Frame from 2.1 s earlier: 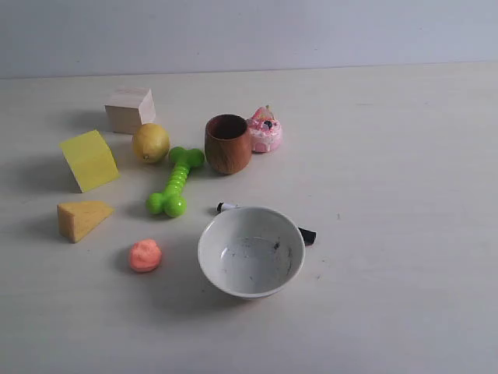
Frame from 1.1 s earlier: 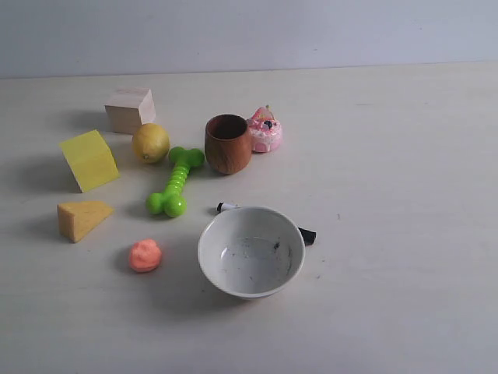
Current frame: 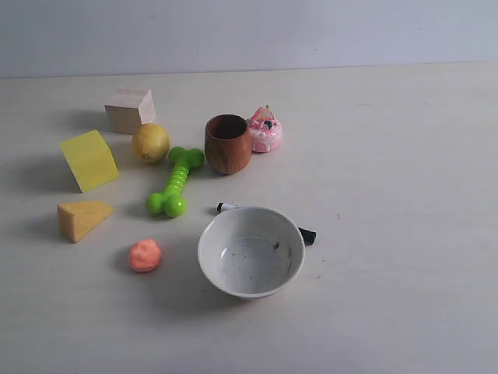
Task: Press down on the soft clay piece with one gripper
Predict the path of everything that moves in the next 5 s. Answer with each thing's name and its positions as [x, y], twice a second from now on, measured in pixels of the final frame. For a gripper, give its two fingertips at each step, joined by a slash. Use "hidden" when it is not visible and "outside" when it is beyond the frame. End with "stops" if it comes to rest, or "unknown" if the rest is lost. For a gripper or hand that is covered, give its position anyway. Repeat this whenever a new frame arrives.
robot's left gripper: outside outside outside [23, 151]/[24, 152] [103, 234]/[104, 235] [128, 231]/[128, 231] [144, 201]/[145, 202] [150, 242]/[151, 242] [151, 243]/[152, 243] [141, 241]/[141, 241] [143, 247]/[144, 247]

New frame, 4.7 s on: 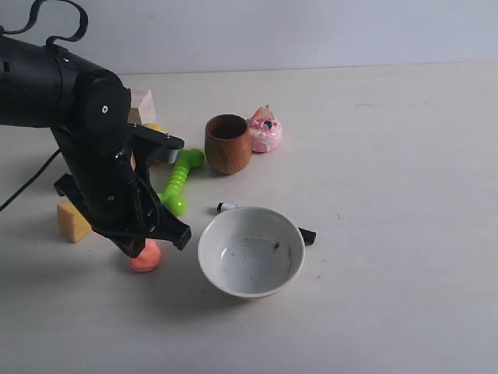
robot's left gripper: [138, 251]/[139, 251] [145, 245]/[146, 246] [148, 250]/[149, 251] [149, 253]/[150, 253] [150, 256]/[151, 257] [150, 262]/[150, 262] [150, 264]/[151, 264] [151, 259]/[152, 259] [145, 261]/[146, 261] [148, 257]/[149, 257] [149, 256]/[150, 256]

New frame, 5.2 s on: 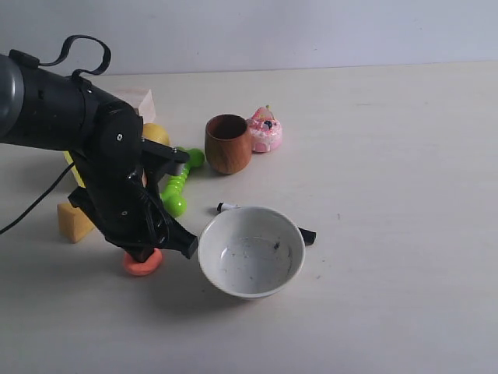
salmon pink clay piece: [143, 260] [143, 260] [143, 260] [145, 260] [144, 260] [144, 260] [144, 258] [146, 244] [145, 247] [144, 250] [143, 252]
robot's left gripper: [149, 258]/[149, 258] [148, 259]/[149, 259] [141, 255]/[157, 264] [140, 254]/[161, 265] [147, 257]/[153, 261] [147, 256]/[153, 259] [151, 256]/[151, 256] [152, 243]/[153, 243] [148, 246]/[153, 249] [145, 245]/[155, 251] [150, 247]/[150, 248]

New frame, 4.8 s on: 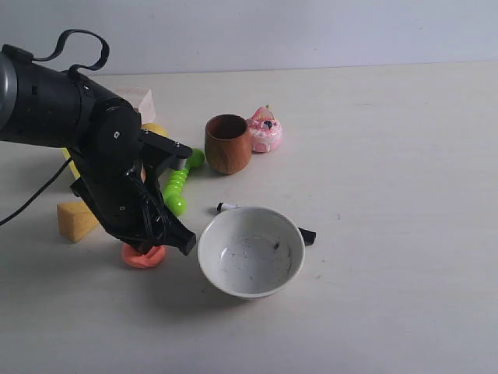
robot's left gripper: [150, 247]/[150, 248] [152, 231]/[153, 231] [146, 181]/[147, 181] [74, 110]/[75, 111] [11, 89]/[11, 90] outside outside outside outside outside outside

